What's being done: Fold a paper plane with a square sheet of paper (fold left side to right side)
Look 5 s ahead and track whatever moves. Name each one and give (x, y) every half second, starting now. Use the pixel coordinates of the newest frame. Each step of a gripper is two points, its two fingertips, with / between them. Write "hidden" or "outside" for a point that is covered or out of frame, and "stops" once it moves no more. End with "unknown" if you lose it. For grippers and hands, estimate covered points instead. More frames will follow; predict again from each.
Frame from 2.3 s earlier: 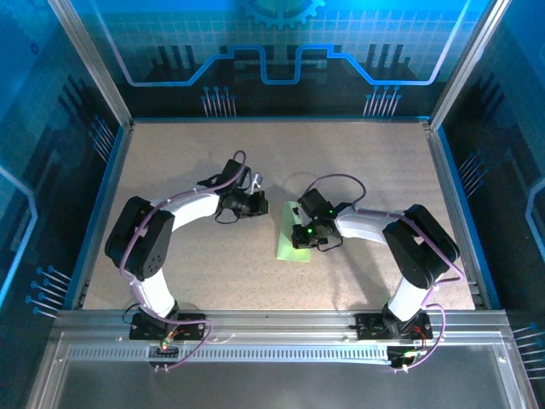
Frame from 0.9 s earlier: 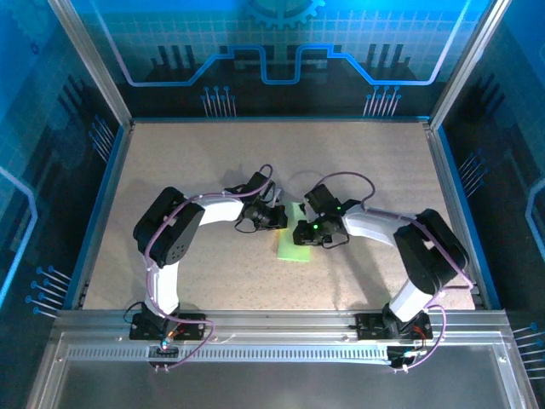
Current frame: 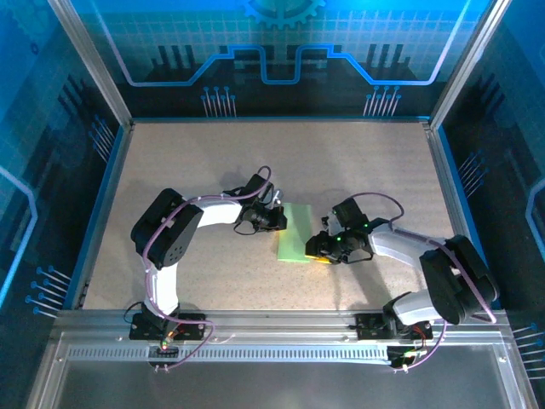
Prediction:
robot's right gripper: (306, 254)/(315, 258) (300, 256)/(309, 260) (301, 251)/(308, 254) (303, 255)/(312, 260) (305, 256)/(310, 259) (302, 250)/(307, 254) (303, 252)/(309, 257) (303, 251)/(309, 256) (302, 247)/(307, 252) (302, 245)/(307, 250) (301, 237)/(305, 241)

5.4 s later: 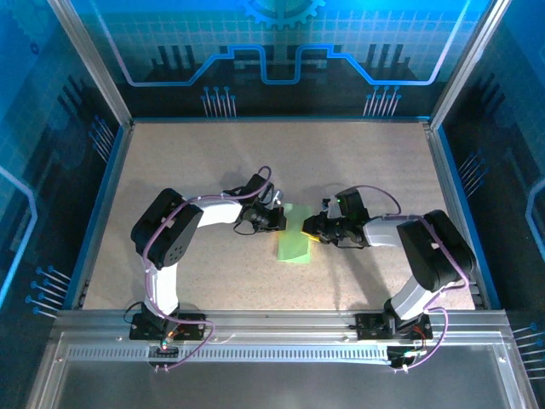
robot's left gripper: (285, 229)/(285, 229) (285, 229)/(285, 229) (274, 217)/(285, 218) (291, 250)/(302, 263) (290, 248)/(302, 263) (296, 253)/(297, 255) (297, 249)/(298, 250) (288, 242)/(289, 242) (289, 243)/(290, 243) (287, 242)/(288, 242) (284, 245)/(284, 245)
robot's right gripper: (301, 230)/(306, 233) (304, 231)/(306, 232) (306, 233)/(306, 233) (305, 229)/(305, 229) (302, 230)/(302, 230) (301, 230)/(302, 230) (302, 219)/(309, 224) (318, 233)/(323, 235) (303, 254)/(304, 254) stops

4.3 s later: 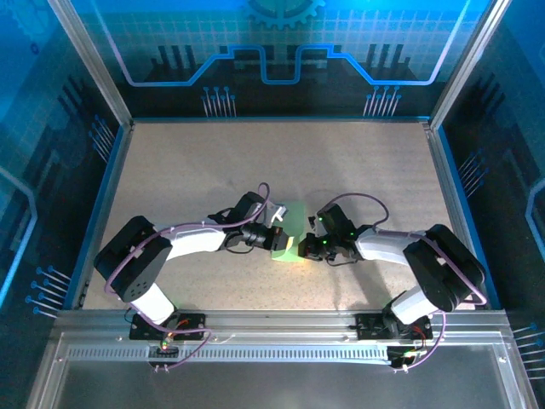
robot's left gripper: (289, 243)/(289, 243) (286, 243)/(286, 243) (282, 246)/(282, 246) (279, 243)/(280, 243) (277, 241)/(278, 241) (277, 240)/(277, 241) (278, 239)/(278, 239) stops

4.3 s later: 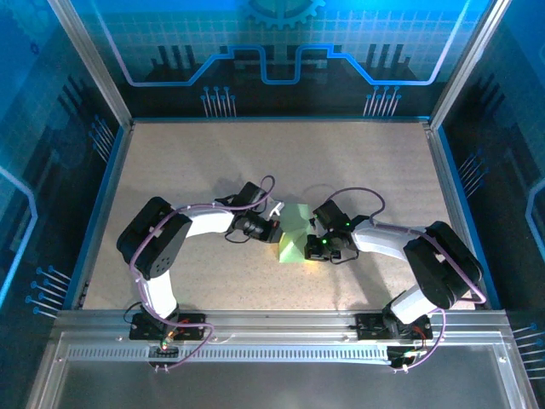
robot's left gripper: (281, 239)/(282, 239) (282, 239)/(283, 239) (281, 239)/(282, 239) (284, 240)/(285, 240) (285, 240)/(286, 240) (286, 240)/(286, 240) (286, 240)/(286, 240) (286, 240)/(286, 240) (285, 240)/(287, 240) (269, 220)/(276, 221) (277, 248)/(280, 248)
robot's right gripper: (307, 257)/(308, 257) (308, 257)/(308, 257) (308, 257)/(308, 257) (308, 255)/(308, 255) (305, 241)/(305, 241) (298, 242)/(298, 242) (295, 241)/(296, 241) (297, 243)/(297, 243) (298, 246)/(298, 246) (294, 246)/(295, 246) (289, 244)/(289, 244)

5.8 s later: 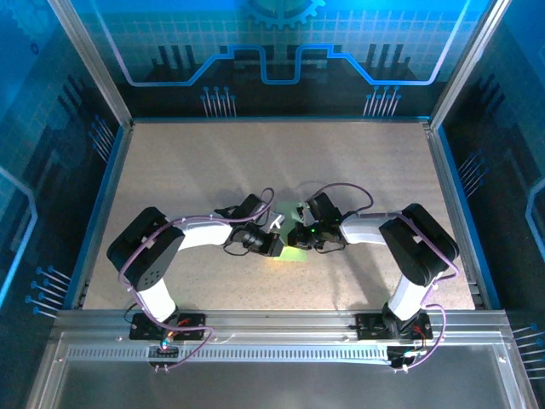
robot's right gripper: (289, 244)/(289, 244) (289, 244)/(289, 244) (290, 242)/(290, 243) (287, 245)/(287, 245) (286, 246)/(287, 246) (289, 243)/(289, 243) (296, 236)/(296, 237) (303, 229)/(304, 229) (311, 219)/(312, 219) (300, 232)/(300, 232) (297, 233)/(297, 233)

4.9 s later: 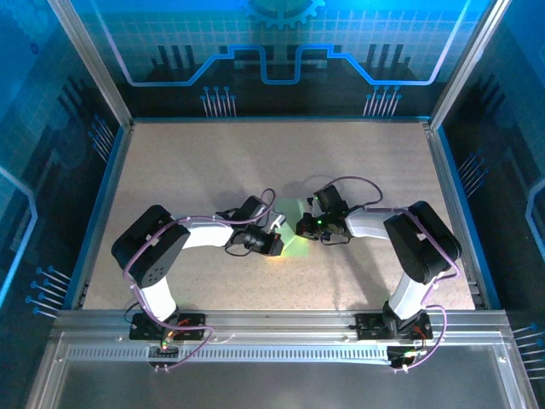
robot's left gripper: (282, 252)/(282, 252) (287, 242)/(288, 242) (287, 246)/(288, 246) (283, 253)/(284, 253) (280, 256)/(281, 256) (267, 244)/(275, 245) (275, 231)/(283, 231) (276, 228)/(277, 228) (273, 229)/(274, 229) (266, 229)/(272, 229) (263, 232)/(271, 231)
robot's right gripper: (297, 233)/(298, 233) (296, 233)/(296, 233) (296, 233)/(296, 233) (296, 233)/(296, 233) (296, 233)/(296, 233) (295, 230)/(298, 231) (303, 230)/(322, 235) (298, 227)/(315, 234) (285, 215)/(299, 222) (282, 216)/(292, 223) (279, 221)/(286, 224)

